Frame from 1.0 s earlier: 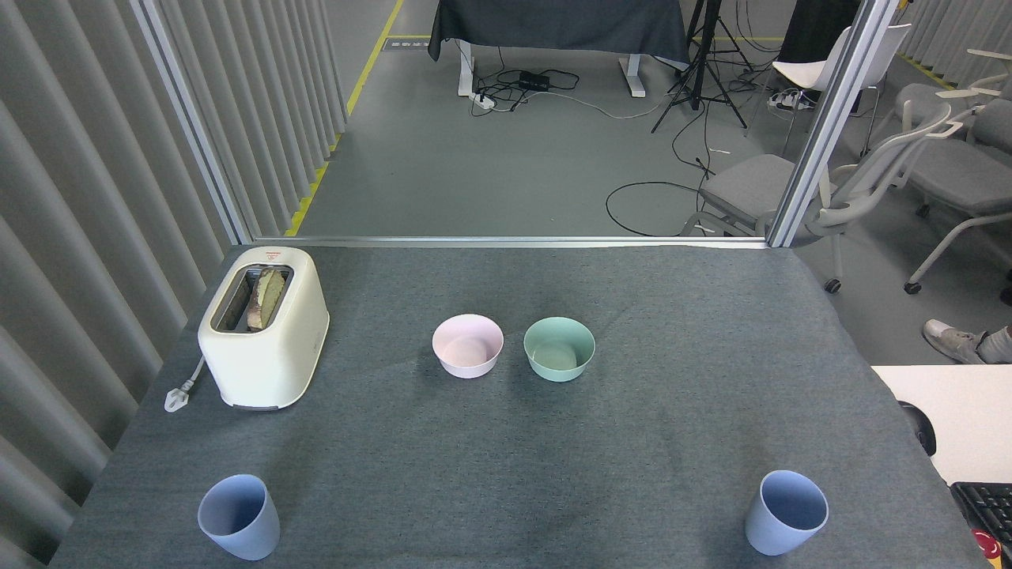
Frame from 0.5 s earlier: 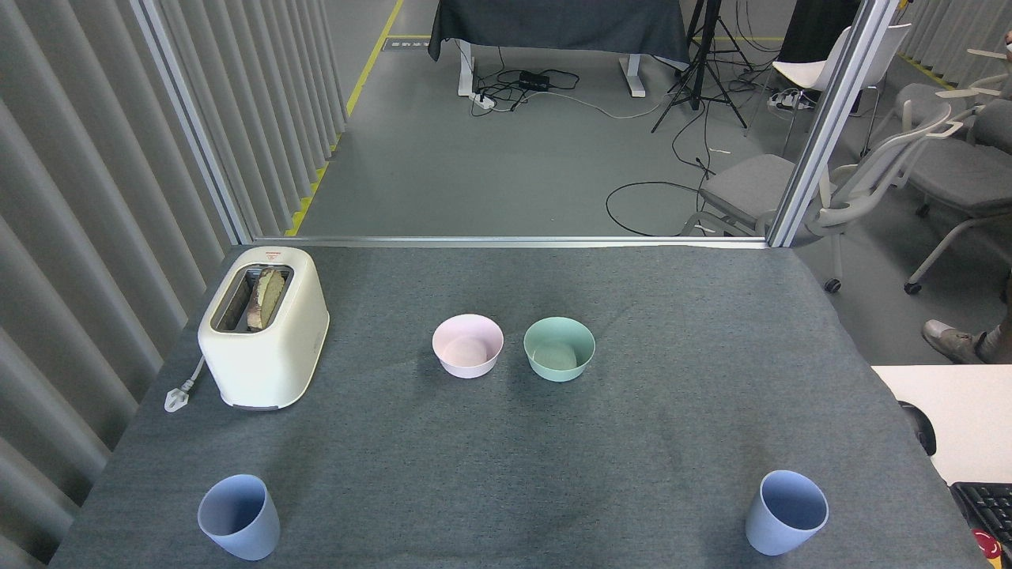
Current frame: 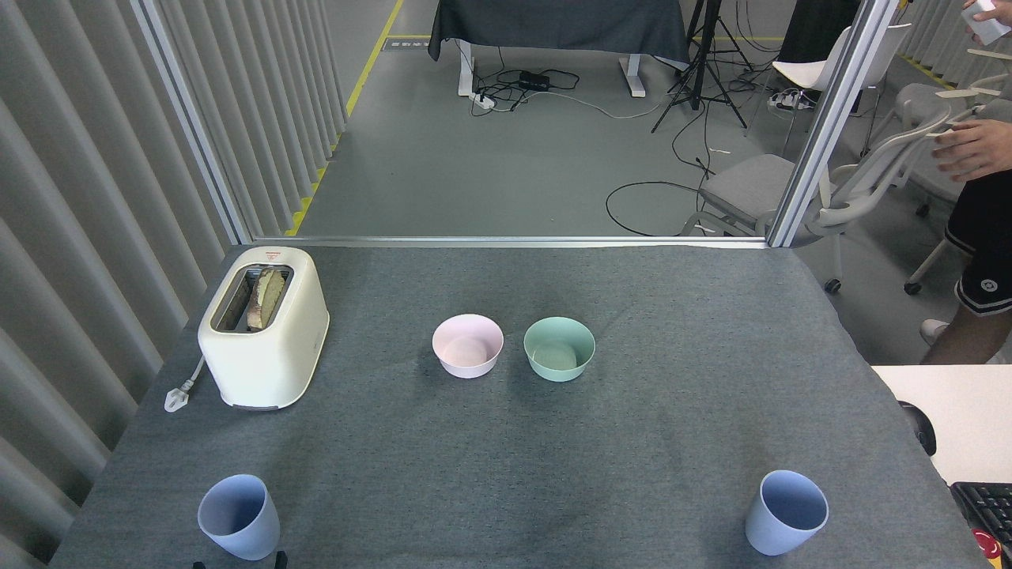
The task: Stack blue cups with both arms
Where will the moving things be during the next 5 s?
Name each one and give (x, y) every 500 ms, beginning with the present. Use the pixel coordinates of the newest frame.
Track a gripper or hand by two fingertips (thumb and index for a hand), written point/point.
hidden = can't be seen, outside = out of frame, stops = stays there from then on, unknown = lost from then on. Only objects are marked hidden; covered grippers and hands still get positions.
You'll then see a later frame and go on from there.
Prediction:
blue cup: (239, 517) (239, 517) (239, 517) (245, 511) (382, 471) (444, 484) stops
hand on the left: (976, 16)/(965, 5) (994, 60)/(983, 78) (977, 35)/(965, 54) (977, 16)/(965, 31) (983, 4)/(958, 27) (963, 38)/(937, 34) (976, 50)/(957, 42) (974, 48)/(955, 37) (989, 59)/(983, 44) outside outside
hand on the right: (952, 125)/(934, 139) (979, 145)/(952, 164) (938, 99)/(916, 110) (964, 38)/(933, 49) (1000, 78)/(967, 95) (987, 97)/(952, 113) (964, 94)/(924, 106) (953, 68)/(916, 73) (946, 120)/(914, 132) (966, 212)/(967, 237) (982, 185)/(983, 204)
robot's left gripper: (196, 563)/(273, 551) (187, 550)/(262, 530) (193, 527)/(266, 509) (225, 501)/(265, 493) (364, 451)/(401, 457) (427, 463)/(466, 477) (420, 468)/(480, 489) (382, 524)/(446, 542) outside outside outside
robot's right gripper: outside outside outside outside outside outside outside outside outside (837, 562)/(764, 552) (833, 533)/(761, 524)

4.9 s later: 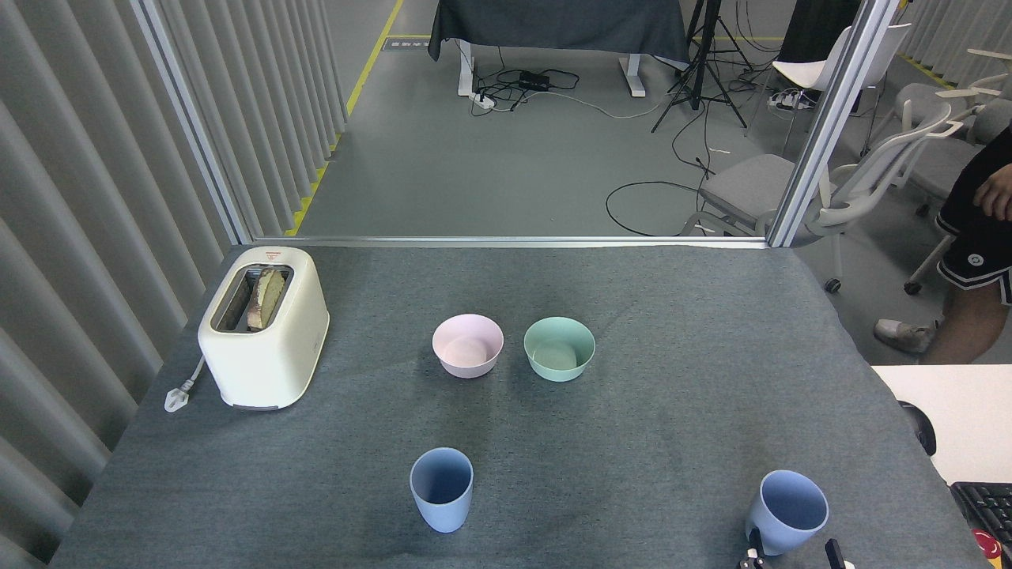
blue cup: (786, 512) (789, 507) (790, 505) (704, 421) (530, 377) (463, 416) (453, 435) (448, 451) (443, 465) stops
hand on the left: outside outside outside outside outside (991, 156)/(960, 180) (950, 140)/(917, 166) (889, 119)/(869, 132) (778, 114)/(760, 129) outside outside
hand on the right: (980, 194)/(984, 213) (988, 135)/(980, 152) outside outside outside outside outside (855, 215)/(833, 236) (854, 225)/(845, 248) (786, 204)/(778, 229) (744, 188)/(733, 213)
robot's right gripper: (834, 538)/(762, 529) (826, 512)/(756, 504) (813, 496)/(760, 491) (778, 437)/(731, 433) (534, 352)/(485, 365) (483, 402)/(430, 422) (478, 417)/(426, 437) (472, 433)/(418, 457) (481, 404)/(411, 432) (676, 438)/(606, 445) outside

